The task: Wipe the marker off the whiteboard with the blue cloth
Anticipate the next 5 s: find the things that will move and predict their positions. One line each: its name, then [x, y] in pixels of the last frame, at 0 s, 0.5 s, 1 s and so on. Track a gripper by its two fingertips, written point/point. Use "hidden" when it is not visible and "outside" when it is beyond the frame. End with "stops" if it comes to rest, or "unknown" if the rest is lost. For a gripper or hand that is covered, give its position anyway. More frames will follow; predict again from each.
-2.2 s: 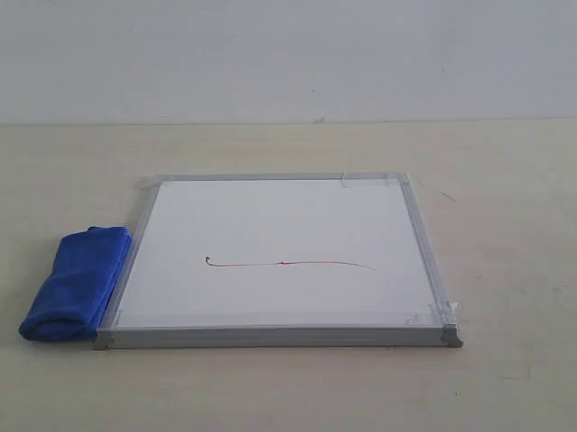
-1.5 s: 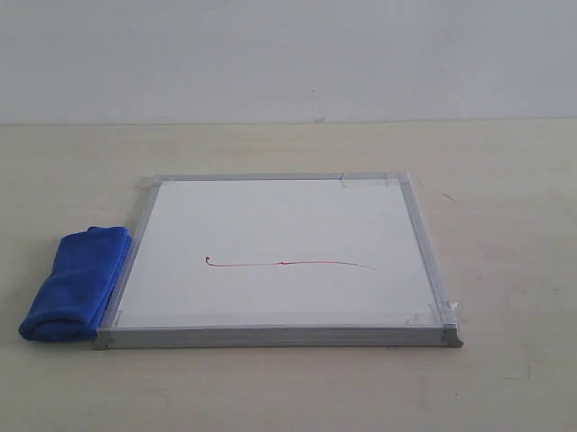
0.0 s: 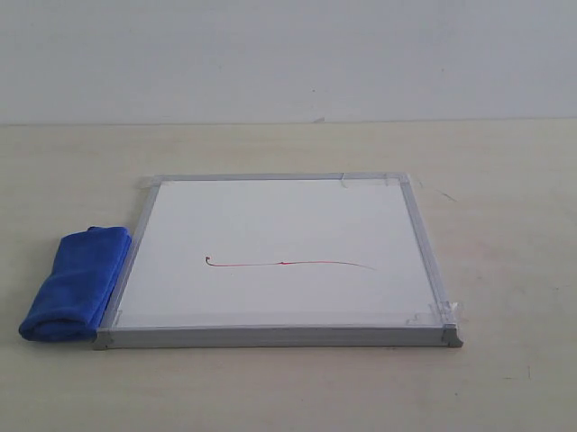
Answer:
blue cloth: [78, 284] [78, 284] [78, 284] [78, 284] [78, 284] [78, 284] [78, 284] [78, 284] [78, 284] [81, 285] [91, 226]
robot's left gripper: outside outside [7, 255]/[64, 251] [10, 241]/[68, 235] [18, 266]/[89, 258] [41, 283]/[110, 278] [43, 291]/[111, 287] [43, 289]/[112, 284] [47, 284]/[113, 281] [88, 283]/[102, 284] [105, 226]/[117, 227]

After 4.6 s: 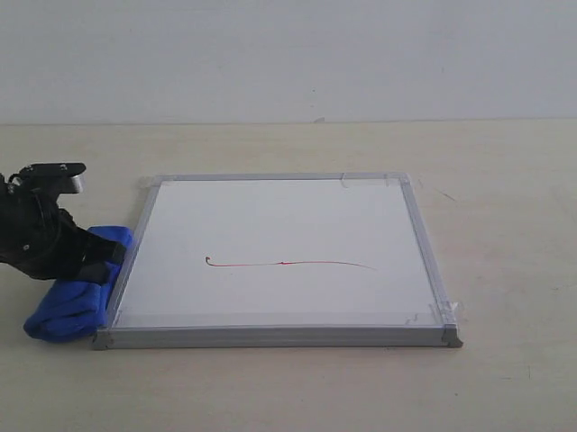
blue cloth: [82, 285] [93, 211] [169, 226] [164, 229] [160, 232] [155, 235] [212, 248] [171, 244] [223, 282] [177, 268] [207, 266]
robot's left gripper: [94, 281]/[107, 282] [107, 203]/[119, 203] [181, 219]/[192, 223] [202, 243]/[212, 247] [271, 264]/[280, 271] [156, 239]/[168, 241] [225, 257]/[234, 264] [175, 252]/[186, 254] [234, 296]/[243, 301] [153, 271]/[165, 272] [317, 281]/[327, 288]

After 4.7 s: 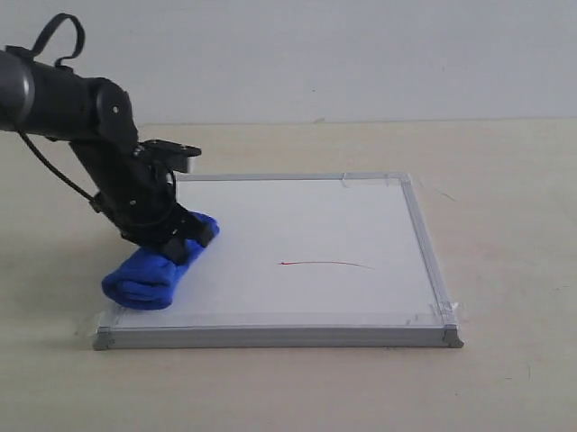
blue cloth: [161, 263] [230, 268] [298, 272] [331, 273] [314, 257] [322, 262] [299, 260] [371, 291] [280, 249] [298, 244] [418, 221]
robot's left gripper: [176, 272]/[186, 276] [305, 276]/[315, 282] [260, 247]/[270, 251] [299, 245]/[309, 250] [378, 283]/[389, 290] [311, 251]/[321, 256] [347, 277]/[357, 281] [381, 301]/[392, 306] [287, 251]/[297, 254] [305, 244]/[316, 245] [442, 206]/[455, 202]

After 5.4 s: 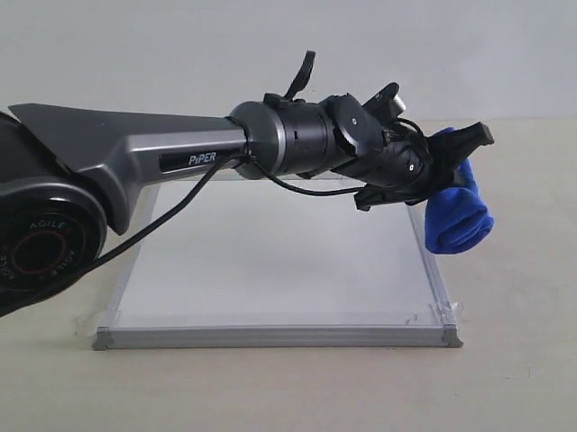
blue cloth: [453, 198] [459, 209] [462, 218] [460, 222] [458, 226] [459, 232] stops
robot's left gripper: [459, 189]/[472, 182] [463, 211]/[475, 205] [462, 209]/[474, 202] [461, 218]/[472, 211] [456, 220]/[477, 208] [442, 227]/[494, 196] [452, 225]/[511, 197] [414, 236]/[433, 229] [416, 209]/[419, 208] [367, 202]/[370, 202] [243, 269]/[247, 269]

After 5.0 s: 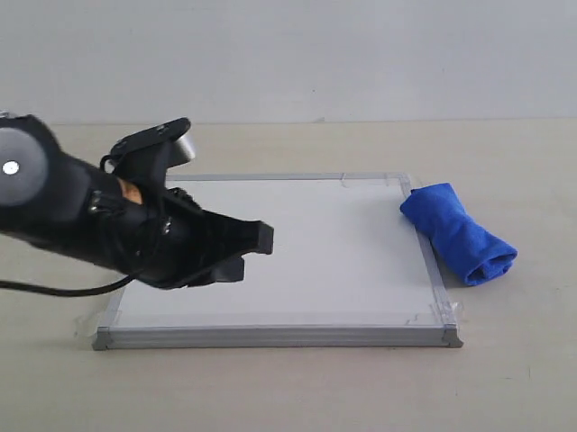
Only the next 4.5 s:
robot's left gripper: [243, 269]/[247, 269] [184, 300]/[188, 301] [81, 158]/[85, 159] outside outside outside stops

